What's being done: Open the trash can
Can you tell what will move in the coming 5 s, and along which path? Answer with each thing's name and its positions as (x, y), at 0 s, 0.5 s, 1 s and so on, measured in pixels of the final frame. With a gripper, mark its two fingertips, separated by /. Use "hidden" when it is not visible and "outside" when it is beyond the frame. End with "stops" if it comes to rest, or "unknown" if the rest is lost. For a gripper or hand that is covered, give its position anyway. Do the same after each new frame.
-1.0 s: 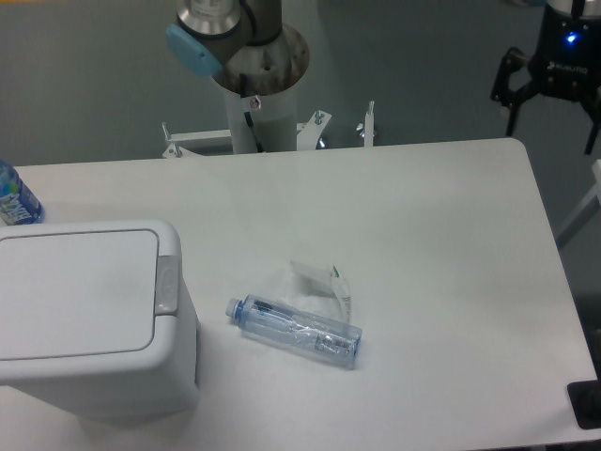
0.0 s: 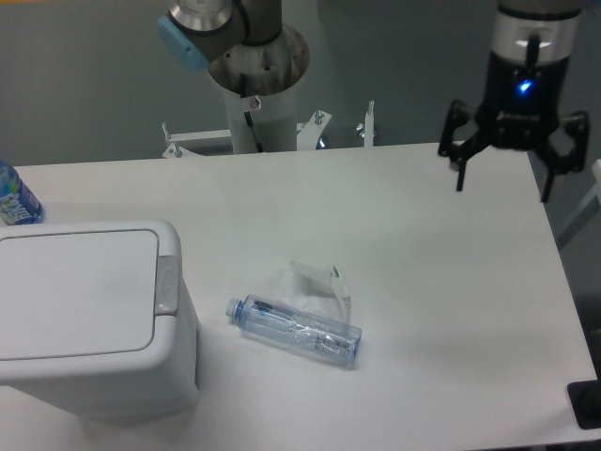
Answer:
white trash can lid: (75, 294) (75, 294) (75, 294) (75, 294) (75, 294) (75, 294) (75, 294) (75, 294) (75, 294) (75, 294) (61, 290)
gripper: (547, 195)/(468, 186) (467, 240)/(390, 237) (383, 275)/(308, 269) (321, 288)/(250, 276) (283, 286)/(213, 272) (261, 290)/(191, 275) (252, 294)/(182, 278) (246, 299)/(176, 282) (241, 301)/(172, 285) stops

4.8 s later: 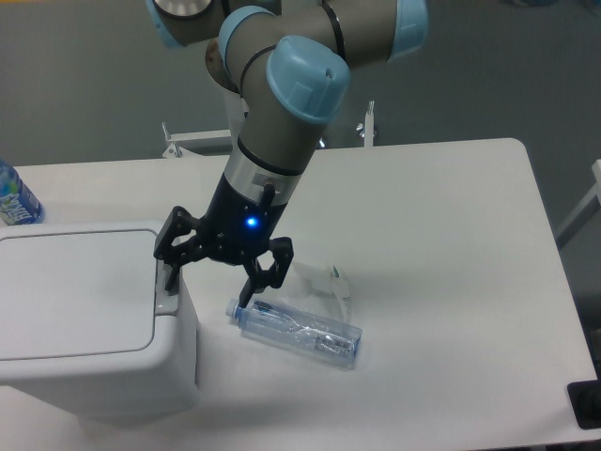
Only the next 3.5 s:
white trash can lid: (75, 294) (43, 285) (12, 276) (5, 279) stops
gripper: (240, 302)/(171, 286) (240, 304)/(172, 288) (240, 304)/(172, 288) (249, 307)/(175, 289) (416, 285)/(334, 276) (554, 236)/(464, 233) (596, 202)/(510, 206) (585, 203)/(510, 194)

